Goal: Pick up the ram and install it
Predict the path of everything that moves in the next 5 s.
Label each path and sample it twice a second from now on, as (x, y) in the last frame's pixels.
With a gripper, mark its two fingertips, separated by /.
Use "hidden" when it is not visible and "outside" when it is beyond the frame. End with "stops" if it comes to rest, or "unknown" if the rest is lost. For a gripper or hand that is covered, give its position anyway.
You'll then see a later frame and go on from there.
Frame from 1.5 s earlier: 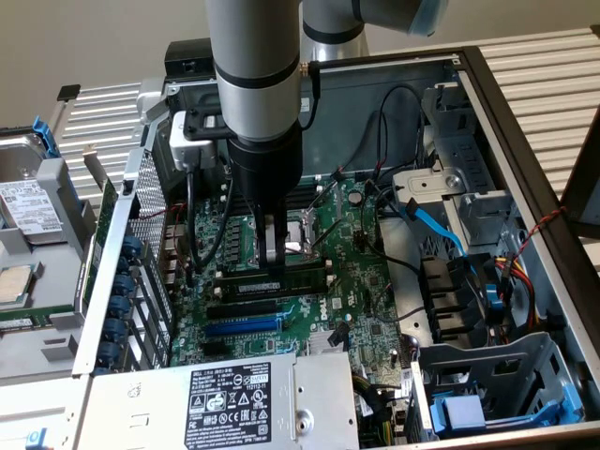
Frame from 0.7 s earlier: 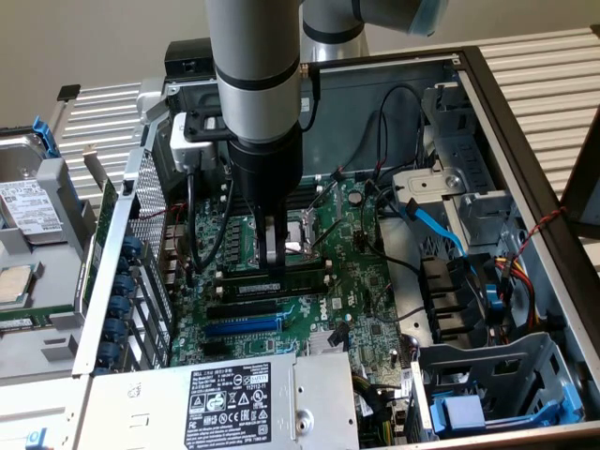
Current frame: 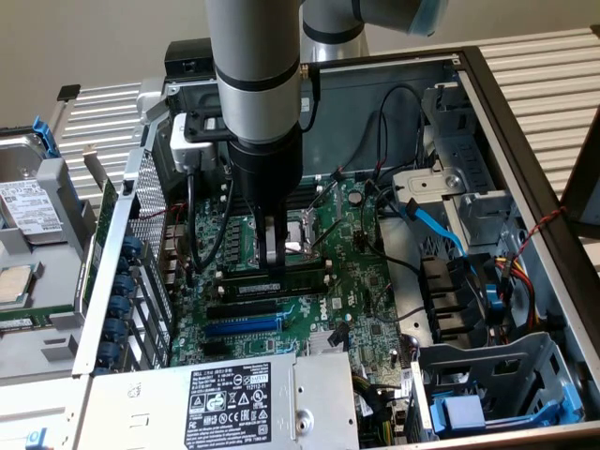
black robot gripper: (277, 278)/(277, 275) (276, 273)/(276, 271) (276, 269)/(276, 266) (275, 263)/(275, 260) stops

